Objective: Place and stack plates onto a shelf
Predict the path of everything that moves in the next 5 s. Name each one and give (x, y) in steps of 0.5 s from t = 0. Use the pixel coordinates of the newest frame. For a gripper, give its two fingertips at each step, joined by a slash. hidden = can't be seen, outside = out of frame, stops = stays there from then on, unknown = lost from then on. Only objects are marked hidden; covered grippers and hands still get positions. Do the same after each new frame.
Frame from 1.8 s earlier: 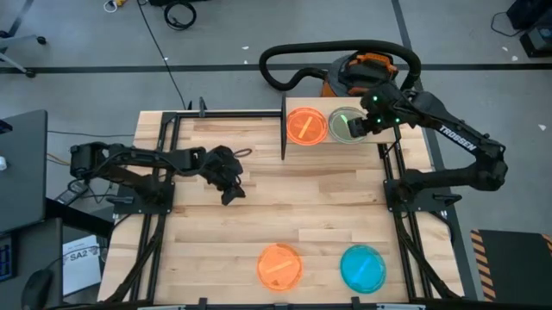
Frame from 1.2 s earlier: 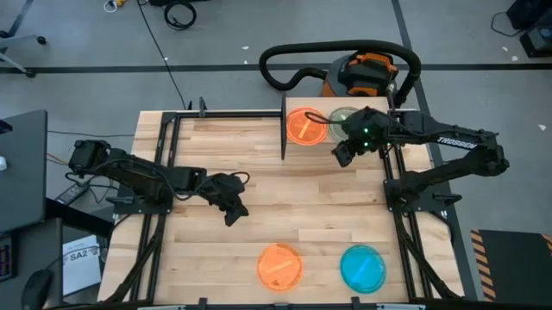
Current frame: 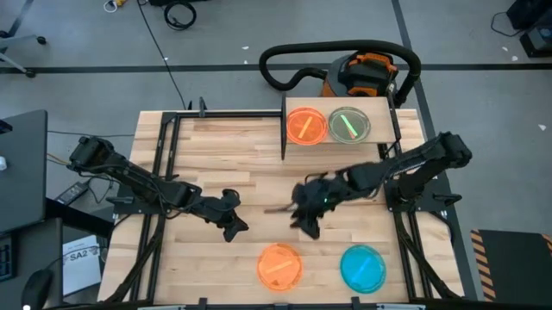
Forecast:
orange translucent plate: (279, 267) (279, 267) (279, 268) (279, 269) (278, 271) (279, 272) (280, 274) (282, 276) (283, 277) (283, 277) (284, 272)
robot's right gripper: (291, 227)/(293, 218) (288, 253)/(289, 245) (289, 253)/(291, 245) (289, 251)/(292, 243) (290, 258)/(292, 250) (289, 259)/(291, 253) stops

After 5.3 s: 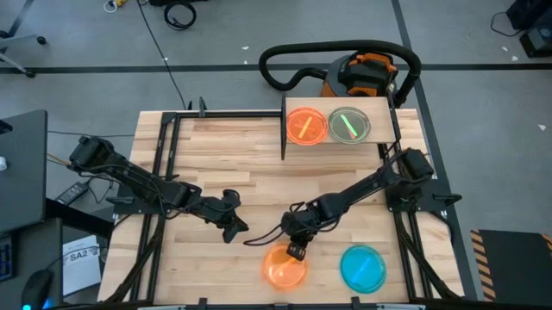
orange translucent plate: (285, 267) (293, 241) (300, 195) (305, 147) (308, 126) (307, 123) (307, 121) (307, 123) stops
robot's right gripper: (293, 248)/(293, 247) (303, 224)/(303, 224) (313, 178)/(313, 178) (325, 135)/(325, 135) (332, 114)/(332, 114) (327, 114)/(327, 114) (325, 114)/(326, 114) (323, 114)/(324, 114) stops

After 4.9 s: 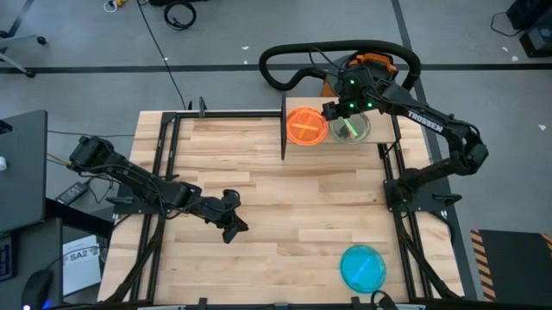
robot's right gripper: (321, 114)/(325, 114) (315, 146)/(317, 142) (333, 212)/(333, 206) (345, 247)/(346, 240) (351, 254)/(351, 246) (352, 254)/(350, 246) (354, 256)/(352, 249) (356, 257)/(354, 250) (353, 257)/(351, 251) stops

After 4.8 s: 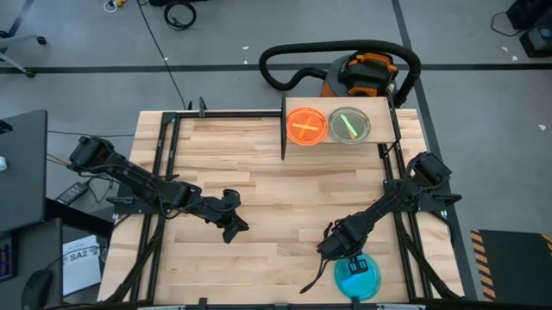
blue translucent plate: (357, 276) (351, 274) (338, 267) (328, 248) (319, 207) (314, 160) (324, 128) (336, 109) (343, 102) (354, 121) (355, 121)
robot's right gripper: (352, 255)/(352, 255) (347, 253)/(347, 253) (336, 246)/(336, 246) (325, 229)/(325, 229) (317, 185)/(317, 185) (320, 140)/(320, 140) (339, 109)/(339, 109) (355, 94)/(355, 94) (360, 91)/(360, 91) (369, 107)/(369, 107) (371, 107)/(371, 107)

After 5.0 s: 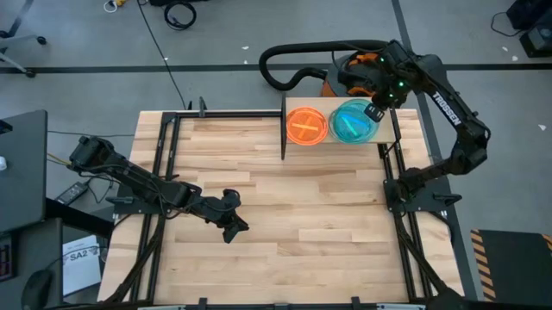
robot's left gripper: (248, 226)/(249, 229) (248, 226)/(249, 228) (248, 226)/(249, 228) (248, 226)/(249, 228) (248, 226)/(249, 228) (251, 218)/(252, 220) (265, 203)/(265, 207) (268, 191)/(268, 195) (251, 179)/(251, 181) (230, 169)/(230, 170) (210, 162)/(210, 162)
robot's right gripper: (371, 107)/(371, 107) (367, 107)/(367, 107) (366, 108)/(366, 107) (365, 109)/(366, 107) (364, 110)/(367, 106) (359, 113)/(362, 111) (342, 130)/(344, 127) (316, 149)/(317, 146) (313, 151)/(313, 147) (345, 140)/(345, 134) (352, 150)/(352, 145)

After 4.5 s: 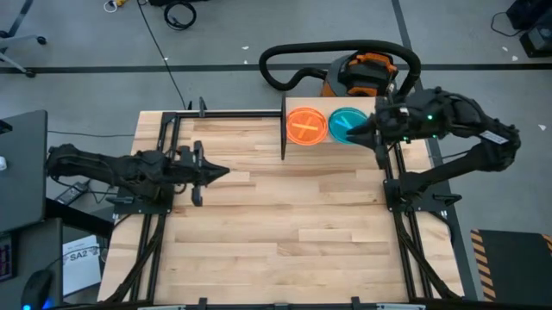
robot's left gripper: (230, 169)/(230, 170) (210, 162)/(210, 162) (206, 163)/(206, 164) (214, 170)/(214, 170) (212, 171)/(212, 172) (210, 174)/(210, 175) (210, 176)/(210, 176) (211, 175)/(211, 175) (214, 176)/(214, 177) (217, 169)/(217, 170) (217, 169)/(217, 170)
robot's right gripper: (345, 140)/(345, 134) (352, 150)/(352, 145) (352, 159)/(352, 154) (351, 166)/(351, 162) (355, 168)/(354, 164) (351, 172)/(351, 168) (349, 173)/(348, 169) stops

